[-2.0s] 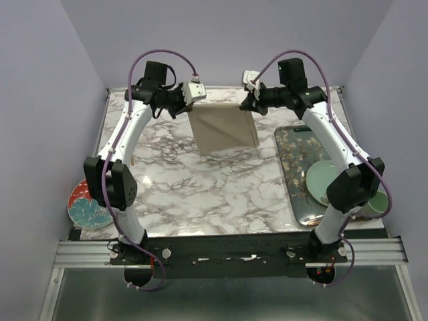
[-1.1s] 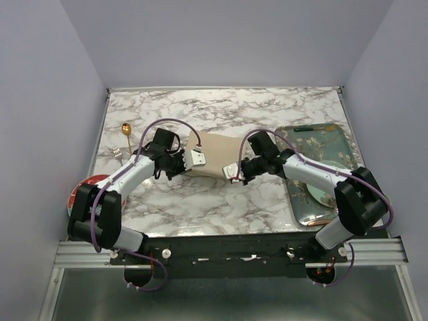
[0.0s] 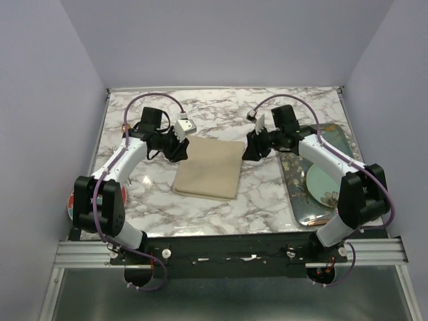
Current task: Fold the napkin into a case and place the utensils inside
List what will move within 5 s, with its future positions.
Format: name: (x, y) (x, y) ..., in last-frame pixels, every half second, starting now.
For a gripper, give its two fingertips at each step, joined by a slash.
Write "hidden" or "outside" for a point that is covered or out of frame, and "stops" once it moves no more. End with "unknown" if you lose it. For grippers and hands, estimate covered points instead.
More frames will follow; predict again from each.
robot's left gripper: (185, 151)/(188, 157) (205, 183)/(204, 192) (224, 180)/(222, 190) (199, 141)/(204, 150) (222, 175)/(221, 187) (227, 150)/(231, 161) (193, 134)/(202, 140) (179, 134)/(188, 136) (184, 139)/(190, 140) (189, 141)/(189, 141) (188, 141)/(188, 141)
robot's right gripper: (242, 158)/(247, 154) (243, 170)/(246, 169) (243, 166)/(245, 167) (240, 158)/(245, 160) (247, 163)/(250, 164) (245, 157)/(247, 158) (242, 154)/(244, 156) stops

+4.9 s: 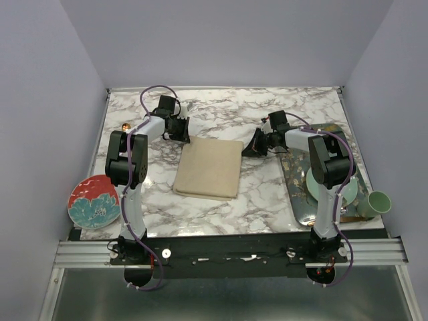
robot's left gripper: (188, 141)/(188, 141) (181, 136)/(188, 140) (187, 183)/(188, 191) (187, 193)/(187, 193) (187, 193)/(187, 198) (191, 182)/(193, 186) (191, 189)/(192, 192) (190, 194)/(191, 197) (182, 154)/(187, 160) (178, 140)/(185, 142) (175, 140)/(182, 141)
robot's right gripper: (242, 155)/(242, 155) (240, 139)/(241, 139) (247, 152)/(251, 153) (246, 166)/(249, 167) (233, 179)/(235, 180) (240, 189)/(243, 189) (229, 184)/(231, 184) (229, 194)/(232, 195) (228, 165)/(233, 165) (230, 139)/(239, 139) (229, 142)/(237, 142)

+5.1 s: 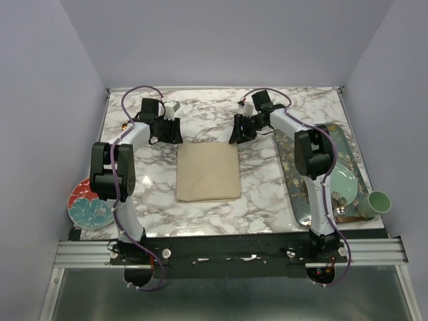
beige napkin: (208, 172) (208, 172) (208, 172) (208, 172) (208, 172) (208, 172) (207, 173) (207, 173) (206, 177) (203, 182) (203, 187)
robot's left gripper: (175, 140)/(182, 141) (170, 139)/(178, 140) (165, 142)/(173, 143) (165, 142)/(172, 143) (166, 143)/(173, 143) (166, 143)/(173, 143) (167, 143)/(174, 144) (164, 141)/(171, 142) (157, 142)/(164, 142) stops
robot's right gripper: (229, 143)/(235, 143) (230, 142)/(230, 142) (222, 152)/(222, 152) (228, 148)/(228, 148) (230, 143)/(237, 140) (232, 149)/(236, 148) (232, 149)/(232, 149) (232, 147)/(232, 147) (226, 164)/(226, 164) (229, 177)/(229, 177) (230, 185)/(230, 185)

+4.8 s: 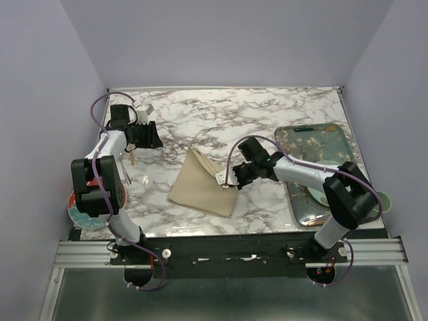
beige napkin: (203, 185) (203, 190) (204, 190) (204, 191) (206, 191) (208, 191) (208, 191) stops
robot's left gripper: (156, 144)/(162, 144) (159, 146)/(165, 149) (185, 153)/(190, 158) (184, 157)/(191, 160) (187, 166)/(187, 166) (180, 172)/(185, 173) (175, 157)/(183, 158) (182, 163)/(187, 163) (180, 165)/(184, 165) (181, 168)/(181, 168) (180, 181)/(180, 181)
robot's right gripper: (230, 181)/(230, 181) (233, 192)/(233, 192) (232, 191)/(232, 191) (232, 189)/(232, 189) (235, 185)/(235, 185) (235, 184)/(235, 184) (235, 185)/(235, 185) (236, 185)/(236, 185) (236, 185)/(236, 185) (236, 183)/(236, 183) (239, 192)/(238, 191)

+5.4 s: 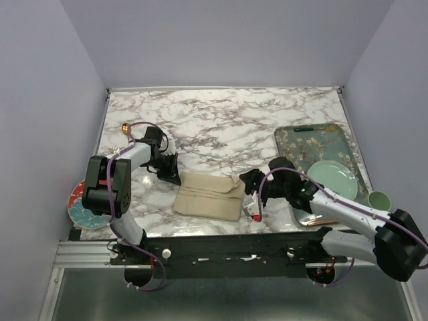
beige napkin: (209, 196) (211, 197) (211, 197) (211, 197) (211, 195) (211, 192) (211, 189) (211, 185) stops
robot's left gripper: (181, 184)/(181, 184) (181, 184)/(181, 184) (182, 184)/(182, 184) (176, 166)/(184, 169) (184, 162)/(190, 167) (198, 168)/(202, 173) (198, 174)/(198, 174) (194, 163)/(196, 166) (187, 162)/(191, 168) (182, 170)/(187, 176) (180, 173)/(186, 179)
robot's right gripper: (245, 187)/(240, 177) (237, 176)/(238, 167) (236, 188)/(239, 184) (237, 185)/(237, 185) (240, 180)/(240, 180) (241, 194)/(241, 194) (240, 181)/(240, 181) (238, 163)/(240, 160) (232, 153)/(238, 151) (231, 162)/(237, 162) (227, 159)/(233, 158)

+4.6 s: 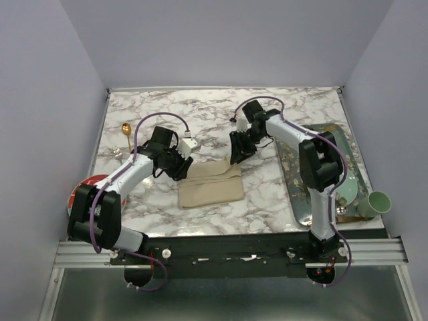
robot's left gripper: (181, 171)/(186, 177) (180, 173)/(186, 179) (180, 174)/(186, 179) (181, 174)/(187, 179) (188, 161)/(196, 167) (188, 165)/(192, 168) (195, 164)/(199, 176) (204, 175)/(205, 187) (207, 174)/(208, 178) (207, 176)/(207, 176) (207, 179)/(207, 179)
robot's right gripper: (231, 163)/(236, 163) (227, 159)/(233, 159) (230, 161)/(230, 161) (239, 174)/(239, 174) (239, 177)/(239, 177) (240, 173)/(240, 173) (240, 170)/(240, 170) (240, 170)/(240, 170) (241, 170)/(241, 170) (241, 168)/(241, 168) (243, 171)/(243, 171)

